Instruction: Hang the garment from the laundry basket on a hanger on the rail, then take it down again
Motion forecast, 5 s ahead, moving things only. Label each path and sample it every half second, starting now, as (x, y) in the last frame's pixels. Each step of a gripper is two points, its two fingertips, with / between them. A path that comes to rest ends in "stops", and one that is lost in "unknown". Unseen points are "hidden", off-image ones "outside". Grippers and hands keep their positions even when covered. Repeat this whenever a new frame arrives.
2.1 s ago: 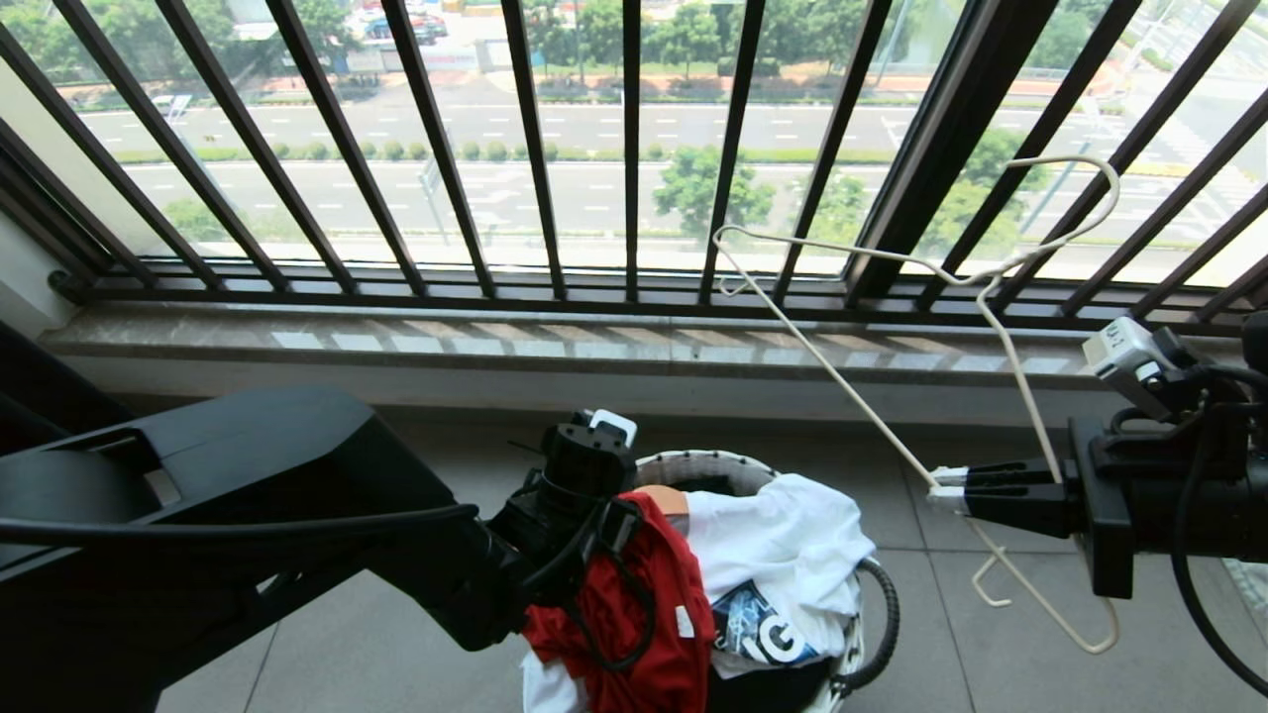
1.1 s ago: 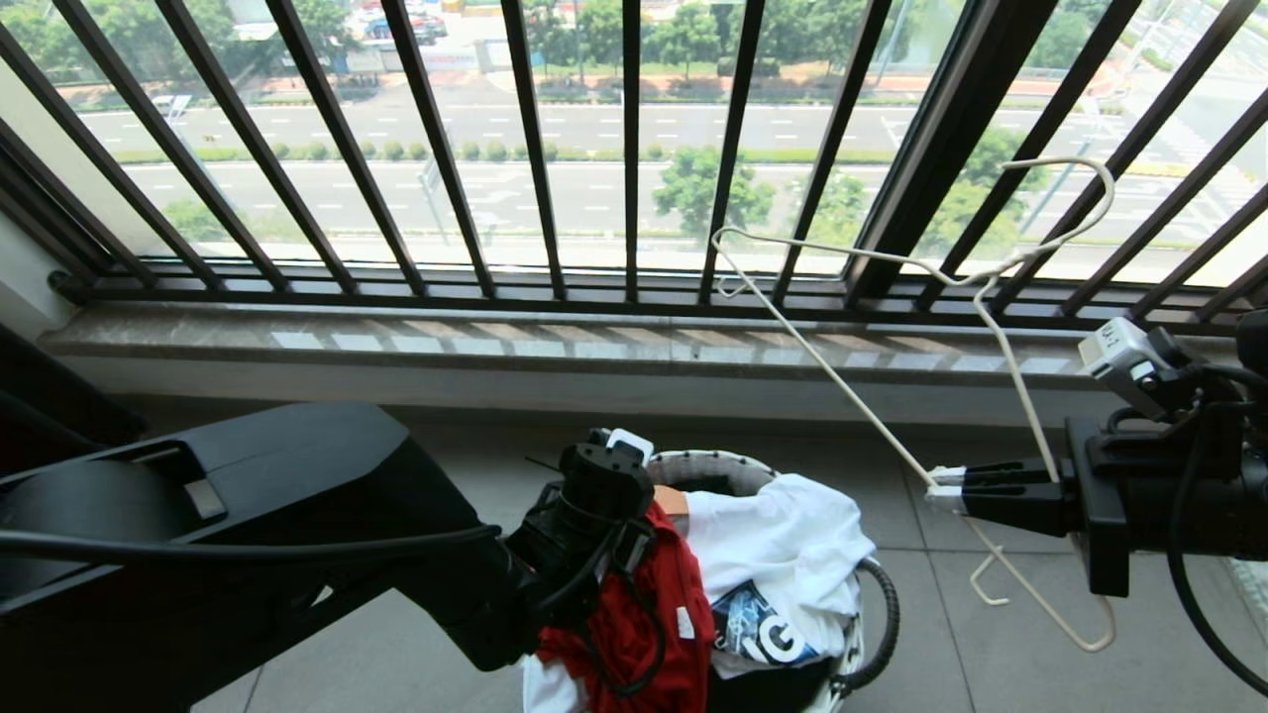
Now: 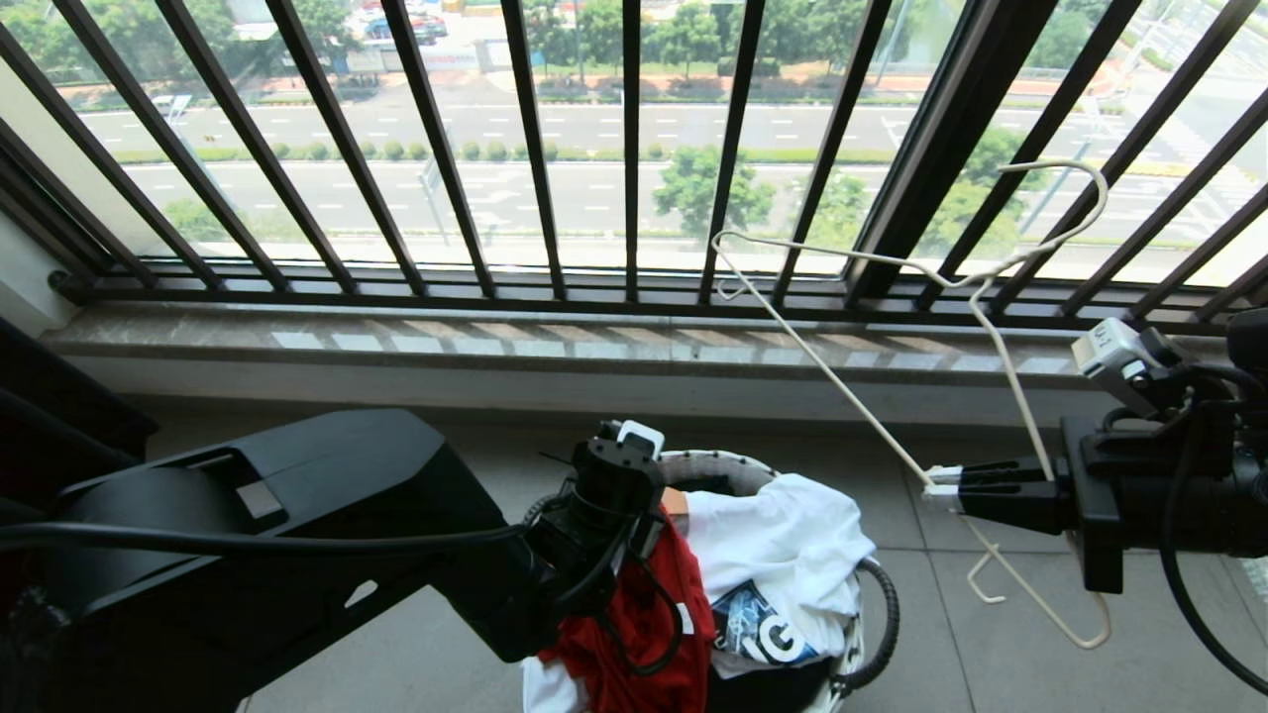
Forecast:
red T-shirt: (626, 614) (626, 614) (624, 602) (621, 592) (618, 584) (616, 586) (613, 592) (611, 600) stops
cream wire hanger: (931, 380) (931, 380) (931, 380) (899, 401) (884, 407) (887, 403) (891, 398) stops
robot's left gripper: (603, 475)/(657, 499) (630, 477)/(632, 478) (620, 446)/(623, 447) (576, 452)/(579, 453) (569, 434)/(572, 435) (577, 432)/(581, 432) (575, 417)/(578, 418) (578, 426)/(581, 426) (575, 429)/(579, 430) (575, 433)/(579, 434) (578, 418)/(582, 419)
robot's right gripper: (935, 502)/(936, 491) (935, 501)/(936, 490) (935, 500)/(936, 489) (914, 520)/(915, 508) (902, 526)/(902, 515) (904, 521)/(904, 510) (906, 515)/(907, 504) stops

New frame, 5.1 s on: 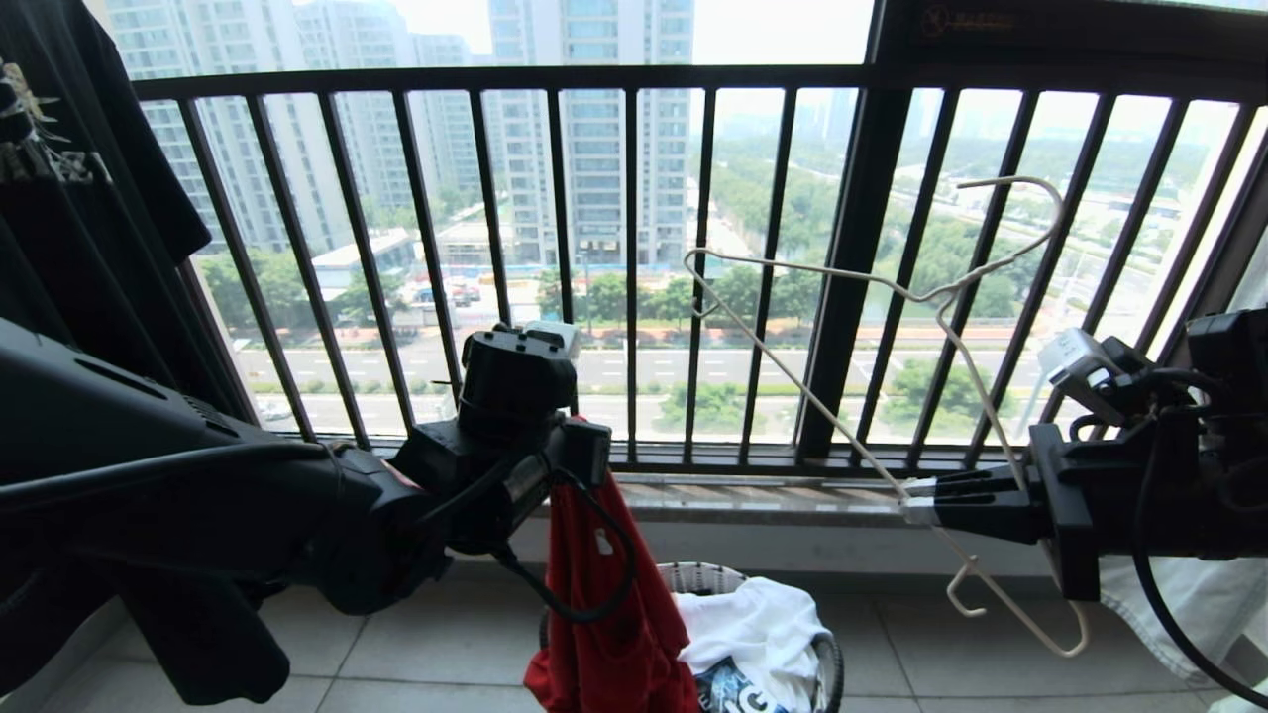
red T-shirt: (610, 606) (607, 580) (600, 561) (596, 552) (598, 556) (600, 559) (602, 561) (604, 562) stops
cream wire hanger: (896, 394) (894, 402) (859, 457) (809, 529) (777, 567) (770, 568) (773, 556) (776, 545) stops
robot's left gripper: (575, 416)/(578, 417) (571, 352)/(574, 352) (546, 322)/(549, 322) (527, 306)/(531, 306) (533, 307)/(536, 307) (564, 331)/(568, 332) (553, 328)/(557, 328) (555, 327)/(559, 327) (564, 335)/(567, 335) (593, 364)/(596, 365) (589, 350)/(592, 350)
robot's right gripper: (909, 513)/(910, 502) (909, 519)/(910, 508) (897, 578)/(897, 564) (858, 670)/(856, 652) (842, 711)/(839, 691) (829, 704)/(827, 685) (837, 682)/(835, 664) (836, 677)/(834, 659) (822, 614)/(823, 600) (830, 652)/(830, 635) (843, 690)/(842, 670)

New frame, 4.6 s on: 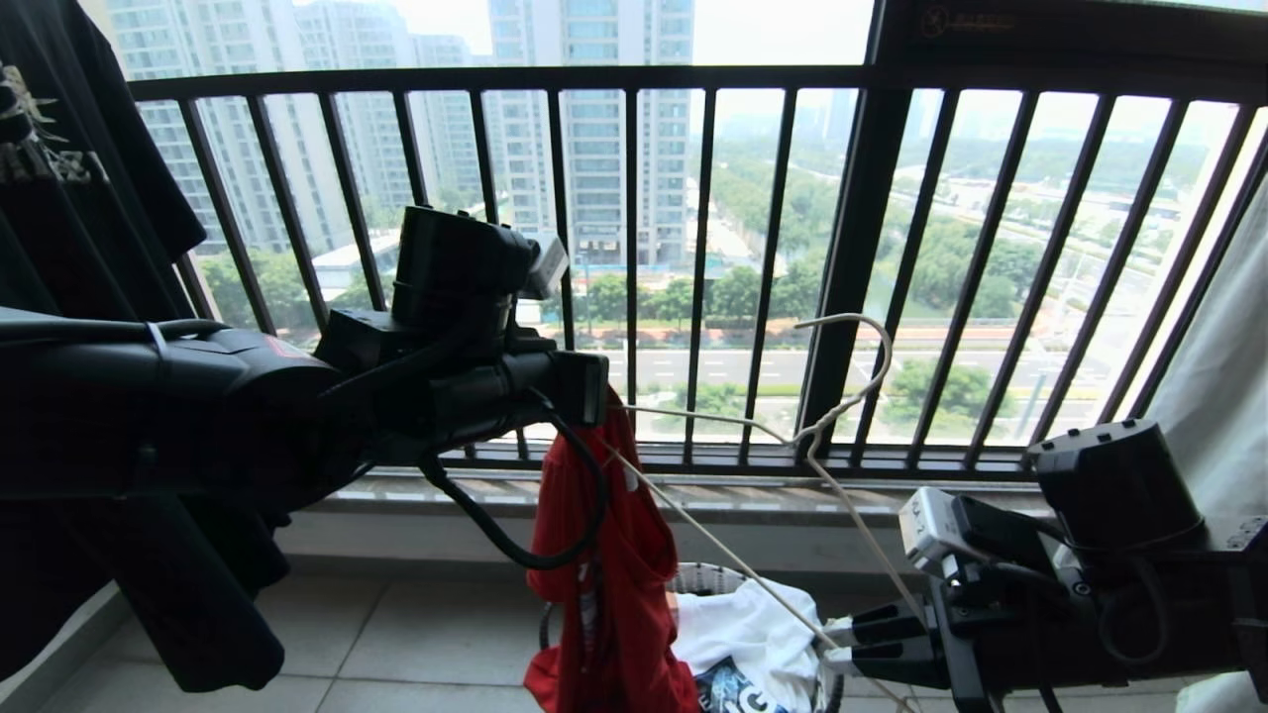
red T-shirt: (610, 566) (613, 561) (616, 555) (617, 548) (599, 546) (584, 553) (589, 554) (607, 561) (622, 573) (630, 572) (640, 572)
cream wire hanger: (781, 541) (785, 548) (789, 555) (792, 567) (787, 587) (782, 603) (784, 595) (789, 576) (786, 577) stops
robot's left gripper: (590, 367)/(593, 367) (593, 351)/(597, 352) (632, 379)/(635, 380) (650, 357)/(653, 359) (596, 337)/(599, 340) (575, 337)/(578, 340) (623, 366)/(626, 369) (703, 415)/(706, 419) (751, 460)/(755, 466) (765, 474)/(769, 480) (820, 458)/(825, 464)
robot's right gripper: (835, 665)/(834, 647) (843, 690)/(842, 671) (846, 685)/(845, 665) (850, 702)/(847, 681) outside outside outside outside outside outside outside

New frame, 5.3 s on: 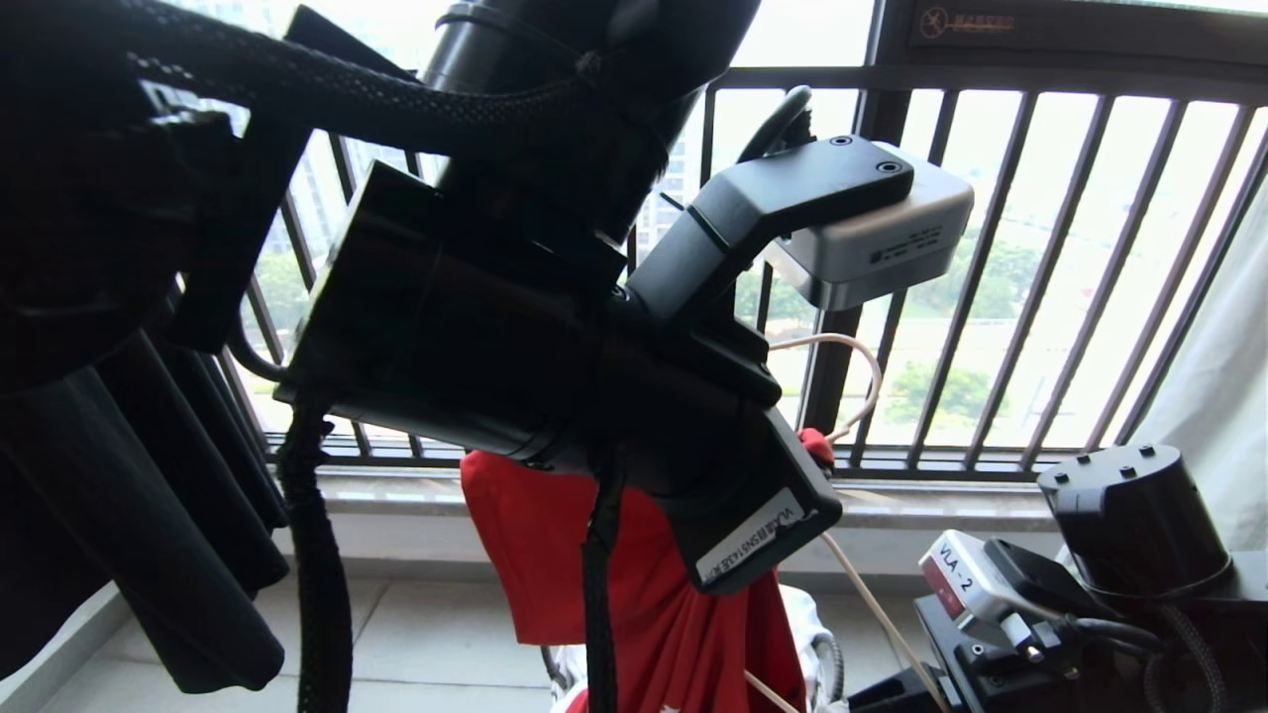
red T-shirt: (650, 574) (651, 574) (653, 573) (656, 573) (661, 567) (662, 563) (663, 542) (629, 555) (593, 578) stops
cream wire hanger: (779, 582) (779, 582) (779, 581) (776, 574) (775, 562) (775, 560) (763, 521) (731, 532) (703, 564) stops
robot's left gripper: (834, 462)/(838, 468) (846, 455)/(850, 461) (835, 437)/(878, 490) (751, 410)/(845, 541) (576, 365)/(637, 443) (525, 346)/(529, 349) (546, 328)/(548, 330) (552, 384)/(553, 387) (544, 422)/(545, 428) (544, 420)/(551, 487) (567, 435)/(578, 524)
robot's right gripper: outside outside outside outside outside outside/(829, 711) (817, 683)/(815, 662) (796, 670)/(792, 648) outside/(776, 697) outside/(778, 696) outside/(785, 701)

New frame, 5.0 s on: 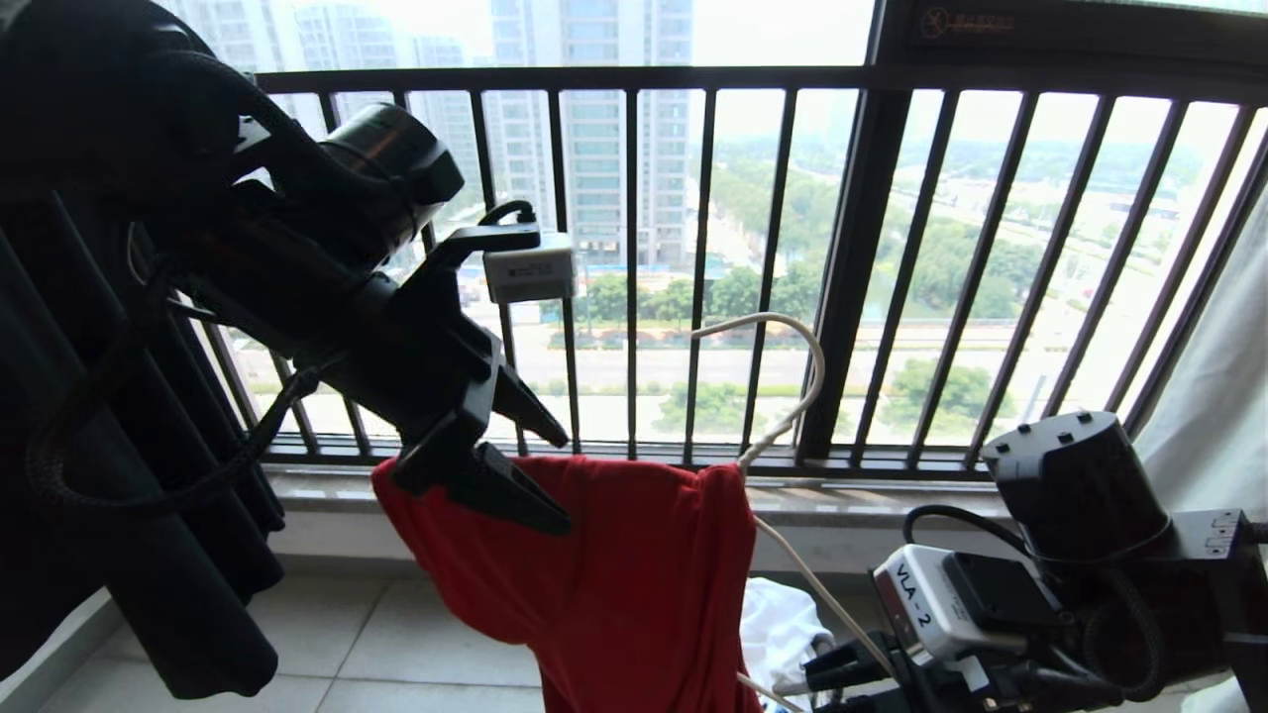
red T-shirt: (594, 580) (593, 577) (592, 575) (590, 572) (587, 573) (567, 578) (566, 575) (556, 567) (546, 553) (551, 542) (540, 530)
cream wire hanger: (709, 568) (709, 564) (709, 560) (709, 557) (707, 557) (693, 556) (690, 548) (676, 522) (660, 482) (658, 461) (647, 439)
robot's left gripper: (567, 435)/(578, 524) (592, 457)/(605, 550) (605, 463)/(620, 561) (622, 468)/(641, 566) (626, 485)/(637, 541) (628, 506)/(630, 515) (629, 502)/(631, 511) (619, 486)/(620, 494) (605, 465)/(608, 472) (613, 446)/(616, 452) (605, 436)/(608, 442)
robot's right gripper: outside/(785, 701) outside/(787, 700) outside/(786, 695) (786, 711)/(781, 685) (786, 710)/(781, 684) (784, 704)/(778, 680) (781, 692)/(774, 660) outside/(770, 600) (807, 629)/(798, 506) (833, 545)/(836, 436) (846, 480)/(854, 419)

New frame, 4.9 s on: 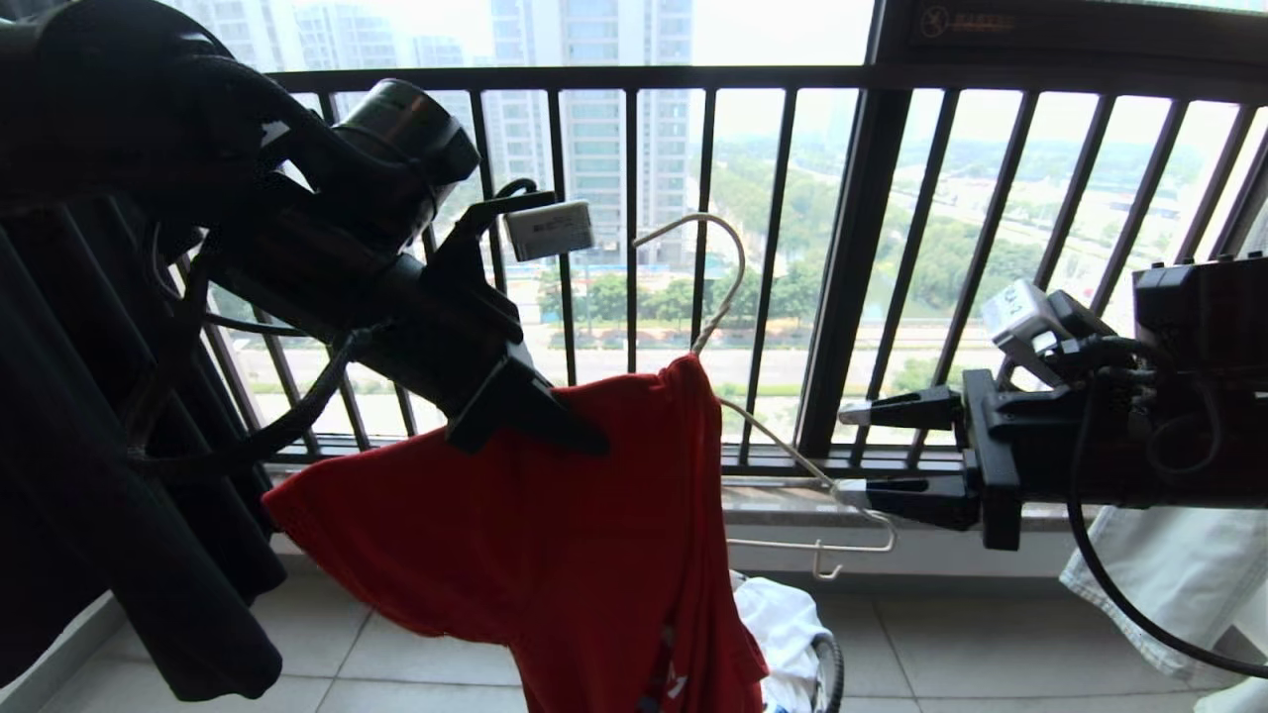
red T-shirt: (545, 531) (509, 527) (481, 495) (517, 469) (526, 462) (516, 456) (510, 442) (505, 433) (498, 432) (491, 435) (491, 440)
cream wire hanger: (652, 442) (614, 419) (588, 376) (598, 324) (604, 316) (596, 299) (592, 269) (589, 251) (583, 250) (567, 257) (555, 261)
robot's left gripper: (606, 436)/(610, 442) (568, 425)/(571, 431) (546, 381)/(549, 386) (559, 329)/(563, 333) (566, 322)/(570, 326) (555, 312)/(559, 316) (545, 289)/(549, 293) (543, 273)/(548, 277) (539, 266)/(543, 270) (523, 272)/(527, 276) (523, 297)/(527, 302)
robot's right gripper: (840, 493)/(847, 421) (919, 435)/(920, 434) (882, 562)/(882, 561) (824, 581)/(824, 580) (794, 558)/(794, 557) (751, 511)/(767, 518) (711, 524)/(745, 546) (678, 557)/(725, 576) (695, 561)/(704, 565) (736, 501)/(737, 501) (774, 455)/(775, 455)

